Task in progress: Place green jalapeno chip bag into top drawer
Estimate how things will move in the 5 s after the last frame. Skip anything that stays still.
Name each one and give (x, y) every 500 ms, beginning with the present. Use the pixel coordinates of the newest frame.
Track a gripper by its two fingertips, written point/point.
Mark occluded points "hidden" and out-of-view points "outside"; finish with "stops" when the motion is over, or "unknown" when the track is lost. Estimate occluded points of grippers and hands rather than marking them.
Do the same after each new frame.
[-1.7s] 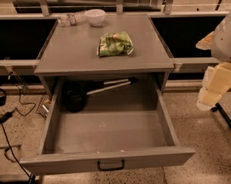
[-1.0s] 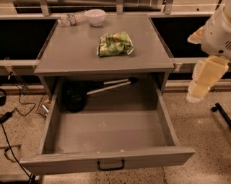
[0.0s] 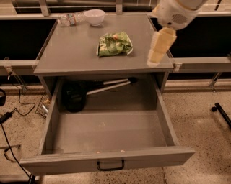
robot gripper: (152, 64)/(151, 14) (144, 61)/(144, 12) (138, 58)/(139, 11) (133, 55)/(134, 10) (128, 52)/(130, 10) (127, 52)/(128, 11) (127, 52)/(128, 13) (126, 52)/(128, 15) (125, 54)/(128, 18) (123, 55)/(126, 22) (121, 57)/(124, 26)

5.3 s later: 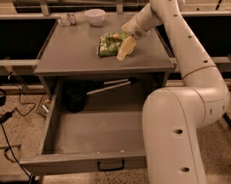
green jalapeno chip bag: (115, 45) (114, 45) (113, 46) (113, 45) (115, 45) (117, 45) (122, 49) (125, 57) (125, 64) (126, 69) (127, 80)
robot gripper: (119, 58)/(122, 28) (117, 55)/(120, 32) (117, 49)/(120, 37) (117, 48)/(119, 38) (118, 46)/(120, 38) (120, 47)/(122, 38) (124, 50)/(126, 41) (128, 58)/(130, 49) (128, 65)/(130, 55) (129, 70)/(132, 60) (131, 82)/(133, 72)

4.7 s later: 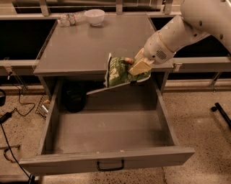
green jalapeno chip bag: (127, 71) (127, 85) (125, 94) (123, 99) (124, 101) (124, 106) (124, 112) (122, 116) (121, 120) (121, 124) (121, 124)
robot gripper: (130, 72)/(132, 62) (131, 87)/(134, 76) (129, 96)/(132, 86) (127, 102)/(129, 93) (127, 103)/(130, 95) (127, 109)/(129, 101) (127, 115)/(129, 107) (126, 119)/(127, 111) (124, 123)/(126, 115) (123, 126)/(125, 118) (123, 127)/(125, 119)

